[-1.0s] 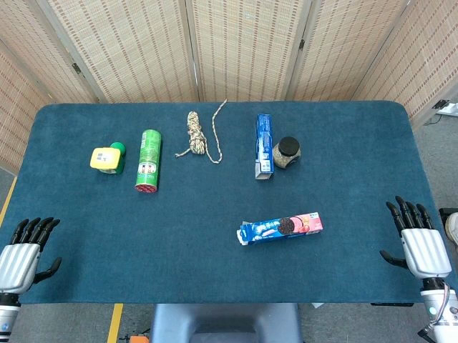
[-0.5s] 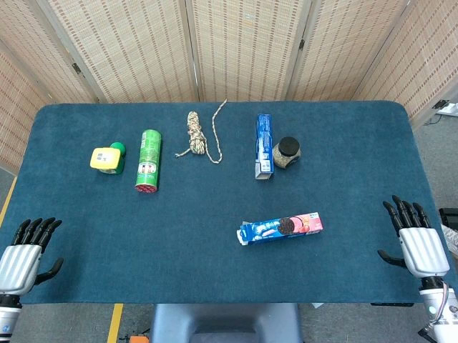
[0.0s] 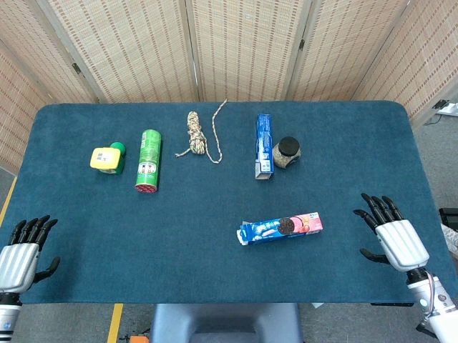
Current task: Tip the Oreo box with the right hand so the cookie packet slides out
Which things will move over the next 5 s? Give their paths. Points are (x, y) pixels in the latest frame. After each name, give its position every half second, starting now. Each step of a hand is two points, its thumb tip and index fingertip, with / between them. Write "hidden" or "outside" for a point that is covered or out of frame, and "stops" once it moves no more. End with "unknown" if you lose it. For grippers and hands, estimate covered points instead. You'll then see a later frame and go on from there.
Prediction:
blue and pink Oreo box: (280, 228) (280, 228) (280, 228) (280, 228) (278, 228) (289, 214) (302, 202) (306, 179) (311, 179) (288, 190) (281, 213)
left robot hand: (58, 258)/(57, 220) (58, 258)/(57, 221) (60, 260)/(60, 223) (61, 261)/(62, 224) (62, 260)/(62, 224) (61, 258)/(61, 220) (60, 253)/(60, 216) (61, 252)/(62, 215) (61, 252)/(62, 215) (61, 252)/(61, 216) (53, 249)/(52, 213)
right robot hand: (361, 250)/(354, 212) (344, 242)/(335, 210) (327, 237)/(317, 208) (319, 233)/(311, 208) (317, 231)/(311, 207) (326, 215)/(318, 192) (339, 199)/(325, 176) (342, 184)/(326, 157) (350, 184)/(334, 155) (334, 197)/(329, 169) (323, 221)/(320, 198)

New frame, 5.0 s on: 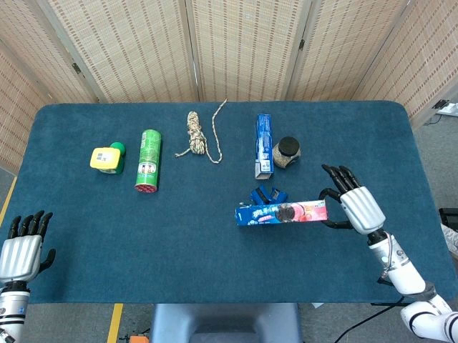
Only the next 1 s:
blue and pink Oreo box: (281, 213) (274, 231) (274, 231)
right robot hand: (323, 221)/(320, 198) (315, 237)/(305, 194) (355, 245)/(353, 198)

